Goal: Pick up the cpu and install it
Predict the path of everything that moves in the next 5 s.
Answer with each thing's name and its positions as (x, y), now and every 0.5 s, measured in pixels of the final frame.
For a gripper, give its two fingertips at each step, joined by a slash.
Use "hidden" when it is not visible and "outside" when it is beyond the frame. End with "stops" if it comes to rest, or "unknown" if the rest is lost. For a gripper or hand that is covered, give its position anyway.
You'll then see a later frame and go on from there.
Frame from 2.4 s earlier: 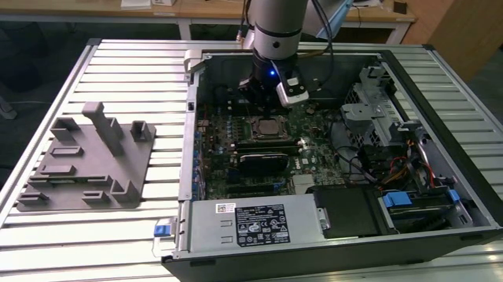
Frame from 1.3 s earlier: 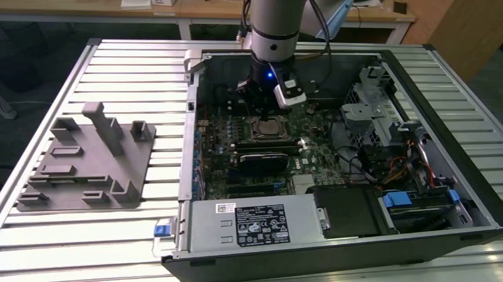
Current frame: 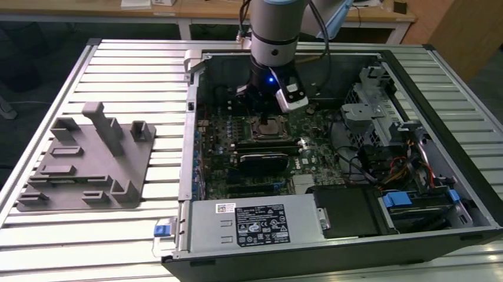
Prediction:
gripper: (263, 122)/(263, 122) (262, 123)/(262, 123) (260, 123)/(260, 123) (259, 124)/(259, 124) (258, 125)/(258, 125) stops

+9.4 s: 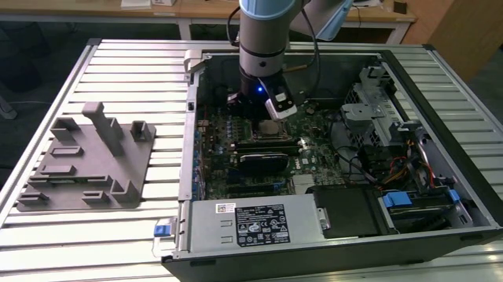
gripper: (254, 128)/(254, 128) (255, 126)/(254, 126) (255, 124)/(255, 124) (255, 122)/(255, 122) (256, 119)/(255, 119) (256, 117)/(256, 117) (256, 114)/(256, 114) (257, 114)/(256, 114) (257, 114)/(257, 114) (259, 114)/(259, 114) (262, 114)/(262, 114)

